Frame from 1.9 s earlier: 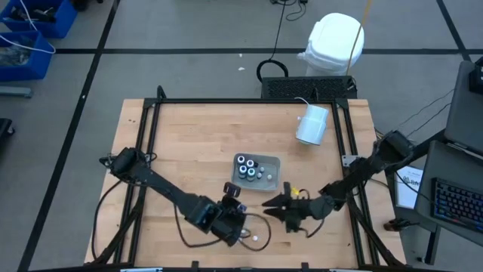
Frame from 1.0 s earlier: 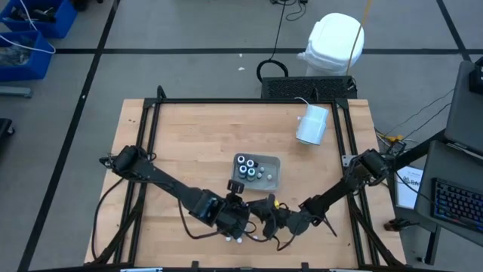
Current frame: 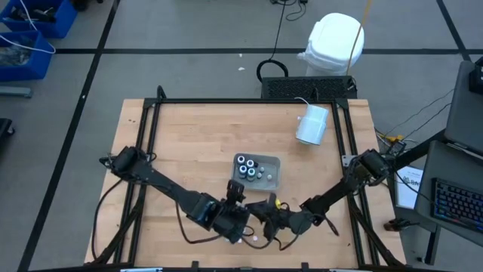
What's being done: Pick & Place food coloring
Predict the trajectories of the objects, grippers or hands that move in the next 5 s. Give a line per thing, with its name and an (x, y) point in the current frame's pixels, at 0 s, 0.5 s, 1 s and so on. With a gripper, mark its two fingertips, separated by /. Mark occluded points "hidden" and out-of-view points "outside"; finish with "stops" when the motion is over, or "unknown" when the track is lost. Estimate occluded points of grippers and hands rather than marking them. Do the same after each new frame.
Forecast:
green food coloring bottle: hidden (254, 226) (253, 219) (254, 216) (256, 217) (257, 215) (256, 215) (256, 216) (256, 217) (252, 216) hidden
robot's left gripper: (246, 196)/(243, 206) (241, 216)/(235, 229) (244, 221)/(240, 229) (247, 221)/(243, 227) (253, 213)/(248, 217) (259, 215)/(254, 217) (258, 211)/(254, 214) (257, 215)/(255, 216) (257, 216)/(255, 217) (254, 216)/(253, 217) (262, 194)/(261, 197)
robot's right gripper: (245, 208)/(245, 206) (247, 219)/(248, 217) (256, 222)/(255, 219) (254, 216)/(252, 212) (256, 220)/(254, 216) (255, 217)/(253, 213) (255, 218)/(253, 214) (255, 218)/(253, 214) (254, 217)/(251, 211) (252, 211)/(251, 199) (278, 215)/(278, 205)

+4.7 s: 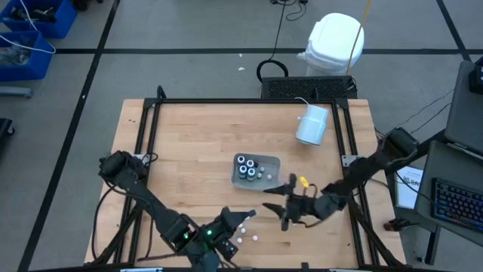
green food coloring bottle: (250, 216) hidden hidden hidden hidden hidden hidden hidden (266, 184) stops
robot's left gripper: (250, 212)/(249, 213) (269, 176)/(268, 179) (266, 152)/(266, 156) (270, 159)/(269, 163) (269, 169)/(268, 172) (263, 172)/(262, 176) (264, 172)/(263, 175) (269, 171)/(267, 180) (252, 168)/(250, 178) (212, 179)/(211, 180) (199, 178)/(199, 178)
robot's right gripper: (261, 203)/(263, 191) (290, 219)/(291, 209) (299, 221)/(301, 213) (295, 215)/(297, 207) (296, 217)/(297, 208) (295, 215)/(296, 207) (295, 215)/(296, 207) (295, 215)/(296, 207) (295, 215)/(296, 207) (294, 217)/(296, 208) (282, 211)/(283, 202)

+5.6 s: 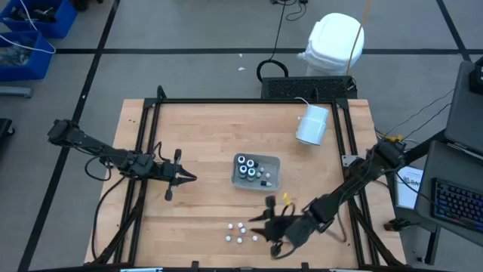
red food coloring bottle: (255, 238) (255, 238) (255, 238) (255, 238) (255, 238) (255, 238) (255, 238) (258, 222) (264, 187) (265, 172) (264, 173)
robot's right gripper: (250, 227)/(249, 220) (253, 244)/(251, 235) (256, 243)/(254, 233) (255, 242)/(252, 232) (254, 246)/(251, 236) (255, 241)/(252, 234) (254, 240)/(252, 236) (252, 232)/(251, 228) (262, 187)/(263, 184) (262, 170)/(263, 167) (264, 166)/(264, 166)

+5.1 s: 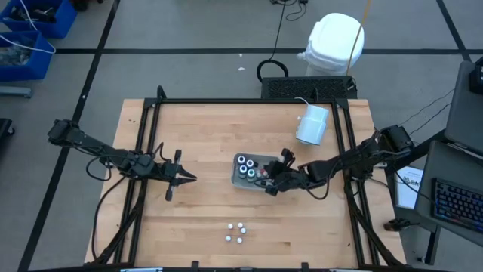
robot's right gripper: (264, 166)/(264, 166) (253, 194)/(253, 194) (236, 234)/(234, 230) (244, 238)/(240, 232) (243, 234)/(240, 228) (245, 234)/(242, 228) (244, 232)/(242, 226) (244, 231)/(243, 228) (252, 211)/(251, 208) (259, 180)/(258, 177) (262, 173)/(262, 170)

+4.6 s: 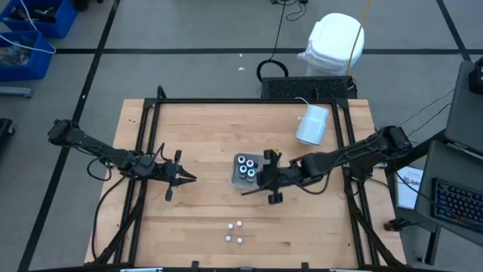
robot's right gripper: (258, 178)/(258, 175) (263, 171)/(263, 168) (260, 169)/(260, 166) (266, 165)/(266, 162) stops

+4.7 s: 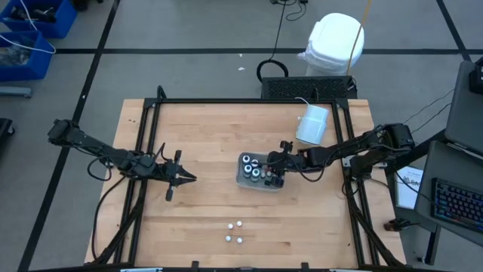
robot's left gripper: (198, 178)/(197, 180) (198, 178)/(197, 180) (198, 178)/(197, 180) (198, 179)/(197, 180) (197, 179)/(197, 181) (197, 179)/(197, 181) (198, 175)/(198, 176) (199, 175)/(199, 177) (207, 190)/(207, 192) (232, 212)/(231, 214) (244, 212)/(242, 224)
robot's right gripper: (268, 164)/(268, 162) (268, 165)/(269, 162) (268, 165)/(269, 162) (268, 171)/(268, 168) (288, 172)/(288, 172) (299, 177)/(299, 177) (297, 173)/(297, 173) stops

